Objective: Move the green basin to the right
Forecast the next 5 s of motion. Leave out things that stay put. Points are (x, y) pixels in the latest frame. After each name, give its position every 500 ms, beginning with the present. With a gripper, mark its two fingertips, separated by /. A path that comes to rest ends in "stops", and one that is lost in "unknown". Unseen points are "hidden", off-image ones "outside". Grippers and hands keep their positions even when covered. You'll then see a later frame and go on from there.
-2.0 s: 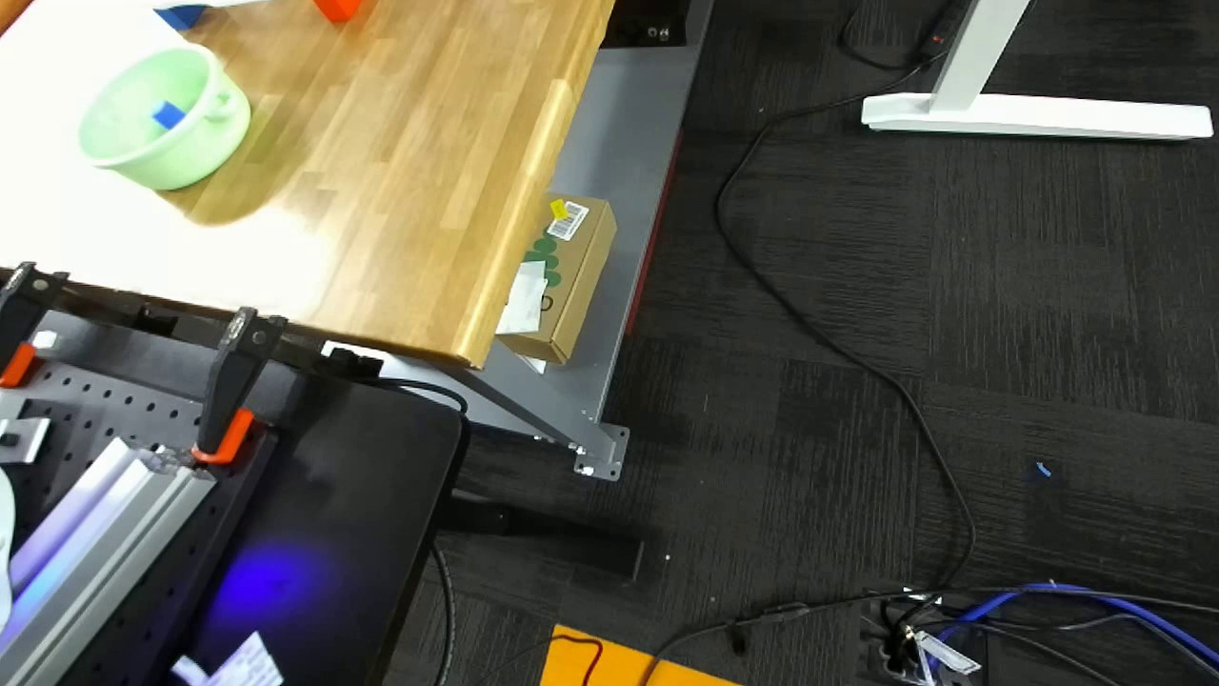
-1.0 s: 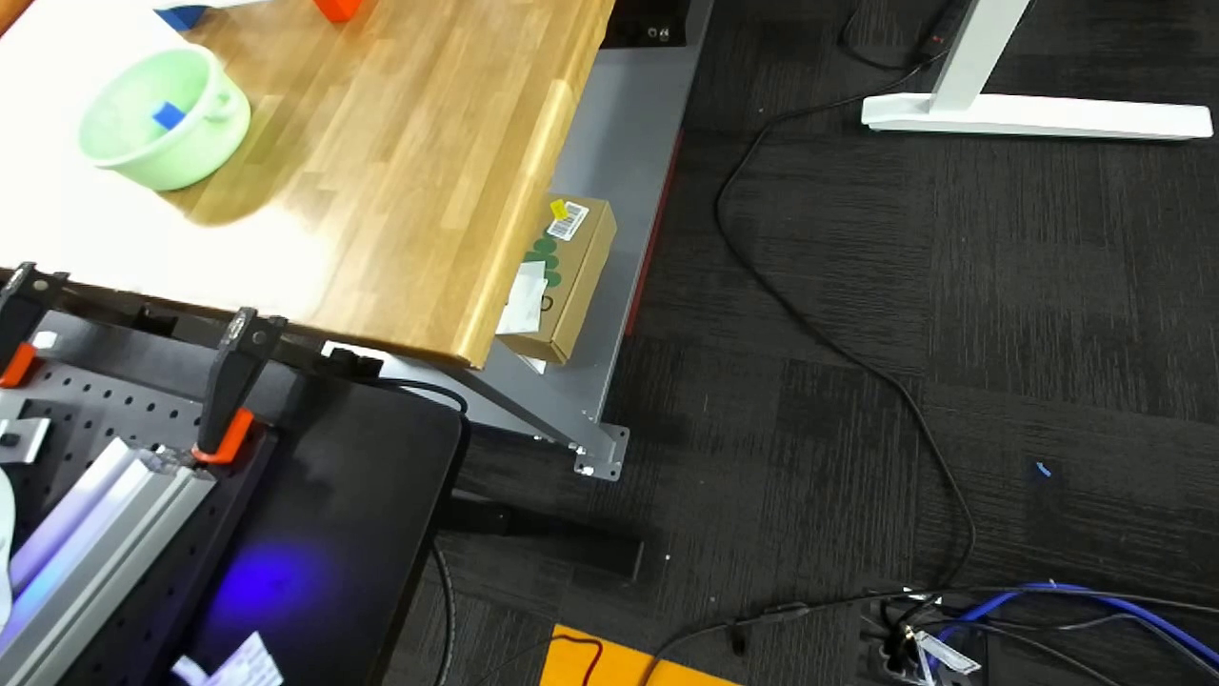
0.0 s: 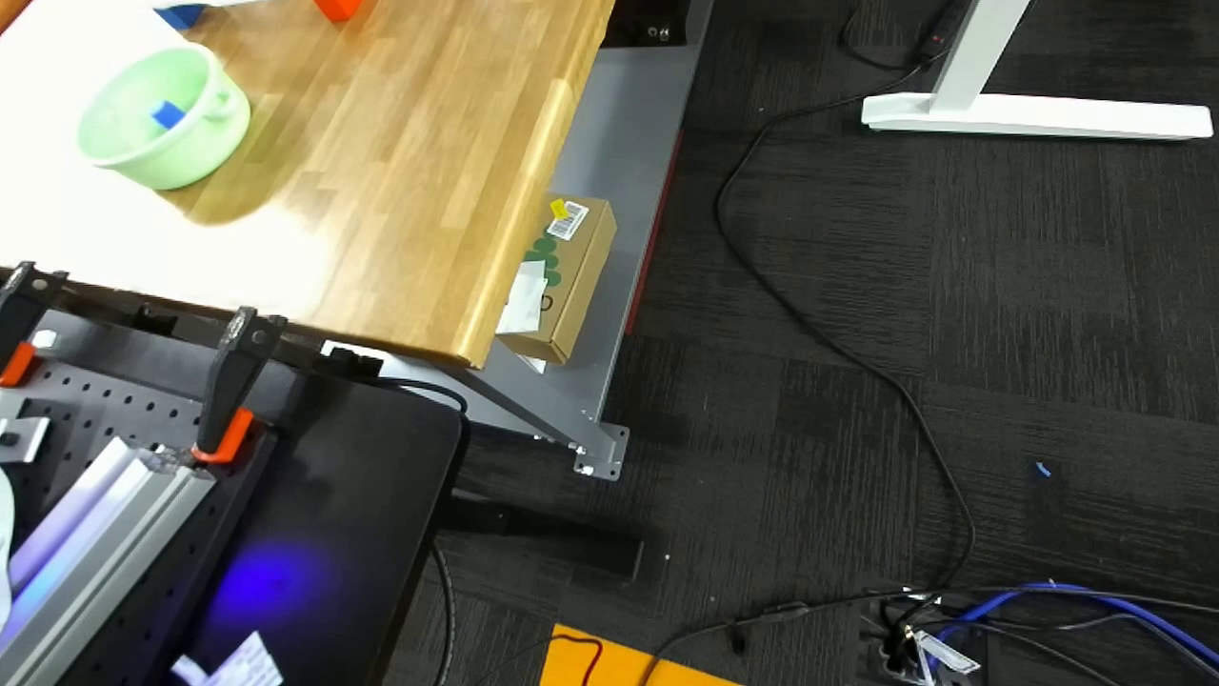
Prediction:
black robot gripper: outside outside outside outside outside (0, 55)/(111, 44) (0, 55)/(114, 44) (0, 57)/(120, 46) (32, 90)/(153, 79) (70, 99)/(186, 92) (110, 104)/(217, 101)

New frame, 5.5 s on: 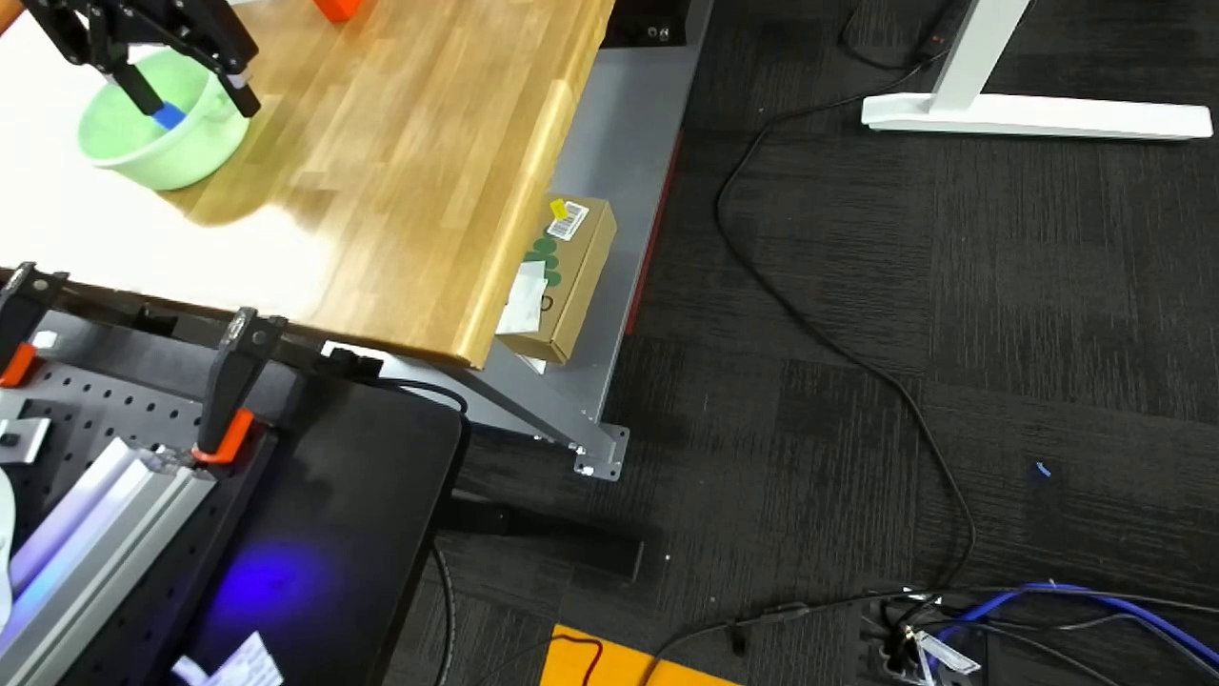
black robot gripper: (152, 109)/(251, 111) (156, 101)/(251, 103) (140, 94)/(234, 94) (102, 86)/(199, 83) (82, 90)/(181, 86) (94, 101)/(192, 100) (115, 97)/(214, 101) (138, 95)/(233, 101) (172, 87)/(259, 93) (201, 99)/(263, 105) (230, 111)/(266, 116)

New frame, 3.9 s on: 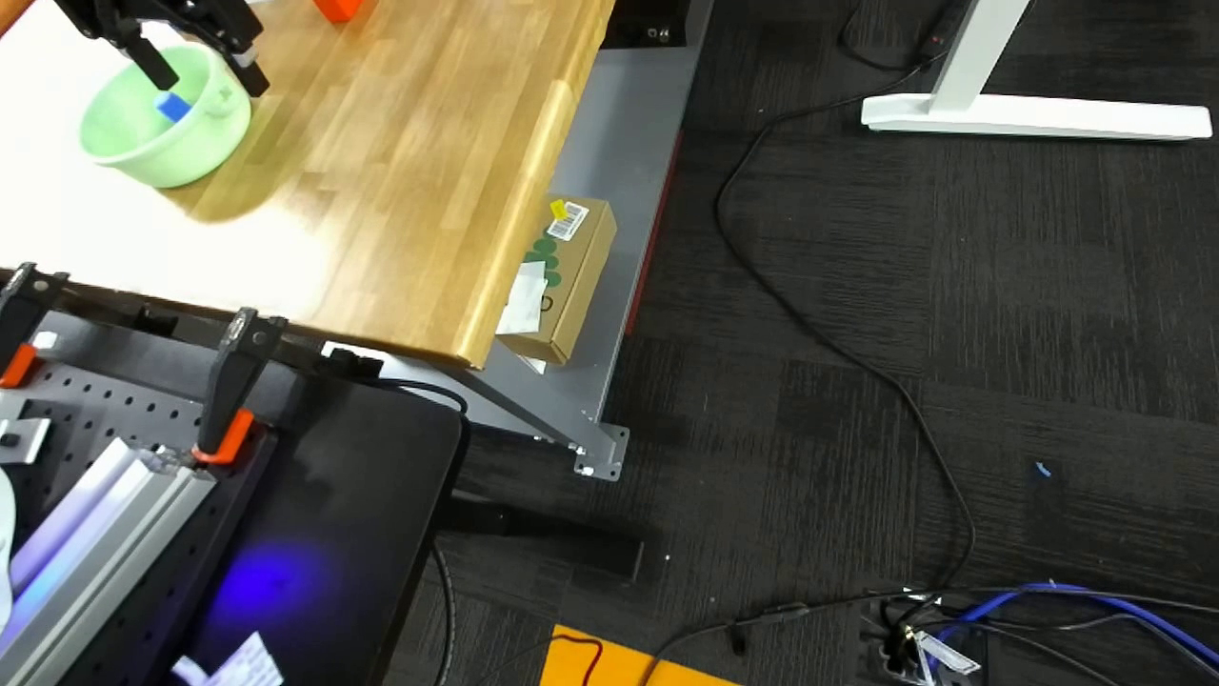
green basin: (166, 114) (167, 113) (168, 112) (169, 111) (152, 115) (112, 116) (108, 109) (104, 101) (124, 90) (157, 77) (177, 66)
blue plastic toy: (177, 112) (179, 109) (181, 106) (182, 103) (166, 103) (126, 103) (124, 104) (122, 105) (139, 98) (165, 87) hidden
black robot gripper: (168, 86)/(259, 91) (197, 97)/(262, 103) (226, 109)/(266, 115) (252, 120)/(268, 126) (237, 122)/(252, 128) (204, 127)/(219, 130) (205, 139)/(222, 139) (207, 152)/(224, 148) (223, 154)/(240, 148) (246, 151)/(263, 144) (259, 152)/(276, 144)

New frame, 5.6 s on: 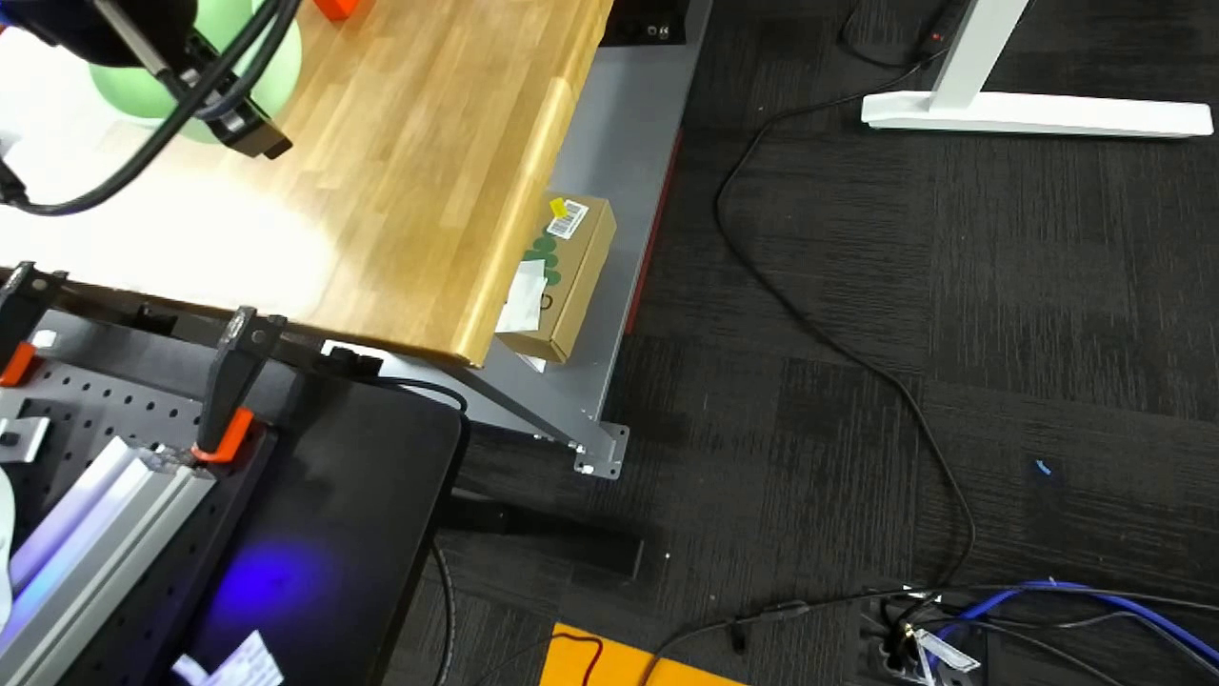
green basin: (194, 53) (174, 42) (161, 42) (166, 49) (206, 94) (246, 140) (268, 162) (260, 148) (253, 133) (248, 129) (243, 128)
black robot gripper: (269, 154)/(286, 147) (258, 150)/(274, 141) (248, 145)/(265, 136) (252, 153)/(269, 143) (261, 212)/(279, 202) (271, 271)/(289, 262) (270, 294)/(289, 284) (255, 263)/(273, 252) (240, 231)/(257, 220) (202, 223)/(219, 211) (156, 223)/(172, 210)

